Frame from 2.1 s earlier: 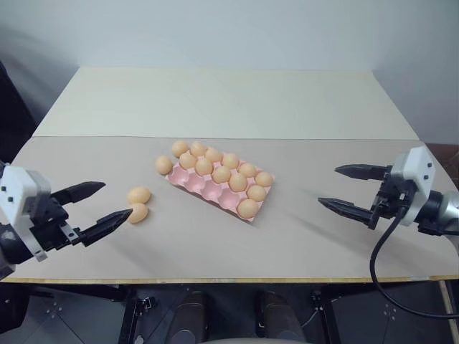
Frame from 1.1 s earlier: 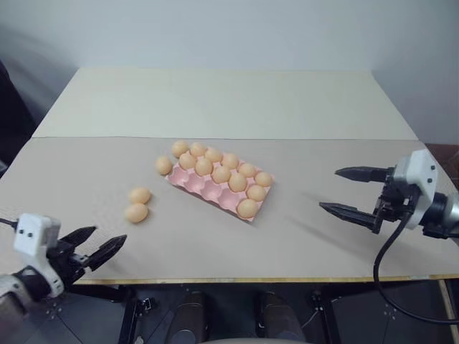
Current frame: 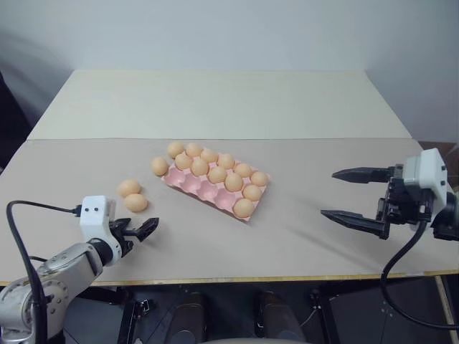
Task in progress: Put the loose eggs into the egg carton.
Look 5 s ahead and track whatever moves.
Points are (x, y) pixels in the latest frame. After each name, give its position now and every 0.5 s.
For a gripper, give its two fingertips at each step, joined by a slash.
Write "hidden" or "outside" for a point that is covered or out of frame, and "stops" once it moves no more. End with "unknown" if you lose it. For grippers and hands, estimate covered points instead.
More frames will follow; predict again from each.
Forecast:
brown egg: (136, 203) (136, 204) (134, 207) (135, 206) (163, 182) (220, 189) (221, 194) (222, 198) stops
brown egg: (129, 188) (131, 188) (134, 192) (134, 196) (143, 201) hidden hidden (134, 200) (136, 199) (137, 198) (141, 195)
left gripper: (131, 219)/(159, 218) (121, 211)/(150, 208) (126, 204)/(155, 201) (127, 201)/(151, 202) (165, 172)/(182, 183) (222, 179)/(236, 195) (204, 166)/(221, 185) (170, 153)/(189, 176) (159, 166)/(177, 185) (148, 178)/(165, 193) (141, 185)/(158, 197)
right gripper: (331, 176)/(320, 211) (333, 175)/(321, 211) (331, 178)/(320, 215) (334, 175)/(321, 211) (338, 171)/(321, 207) (340, 174)/(321, 209) (340, 173)/(322, 208) (339, 170)/(322, 206) (335, 169)/(319, 205) (331, 168)/(316, 205) (329, 168)/(314, 205)

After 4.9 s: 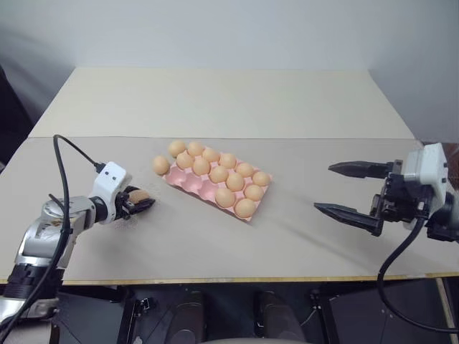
brown egg: (138, 198) (157, 185) (209, 181) (206, 189) (211, 188) (210, 188) stops
brown egg: (161, 166) (162, 164) (159, 166) (158, 166) (164, 164) (163, 165) (160, 167) (159, 167) (165, 168) (188, 178) (191, 183)
left gripper: (139, 188)/(156, 200) (160, 175)/(176, 188) (217, 171)/(227, 186) (167, 152)/(187, 173) (108, 191)/(135, 206) (129, 160)/(156, 169) (150, 152)/(173, 154) (151, 158)/(172, 163) (159, 160)/(176, 166) (185, 168)/(201, 179) (146, 154)/(170, 170)
right gripper: (328, 168)/(313, 204) (335, 171)/(318, 207) (340, 175)/(321, 209) (340, 174)/(321, 209) (333, 168)/(318, 201) (330, 165)/(315, 201) (333, 166)/(315, 201) stops

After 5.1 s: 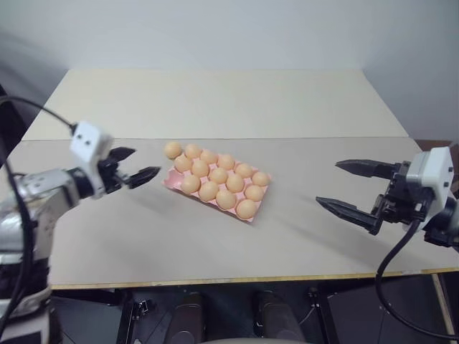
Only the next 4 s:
brown egg: (173, 150) (179, 149) (179, 149) (176, 149) (175, 150) (169, 148) (150, 138) (174, 166) (179, 179)
left gripper: (136, 150)/(161, 168) (105, 181)/(132, 204) (125, 143)/(152, 153) (156, 135)/(181, 139) (165, 144)/(186, 150) (164, 145)/(178, 150) (143, 133)/(161, 142) (171, 159)/(184, 172) (169, 150)/(186, 172)
right gripper: (335, 164)/(316, 198) (331, 163)/(314, 196) (330, 161)/(313, 195) (331, 164)/(312, 198) (333, 164)/(312, 198) (333, 160)/(312, 194) (330, 163)/(310, 196) (328, 169)/(306, 201) (328, 171)/(306, 203)

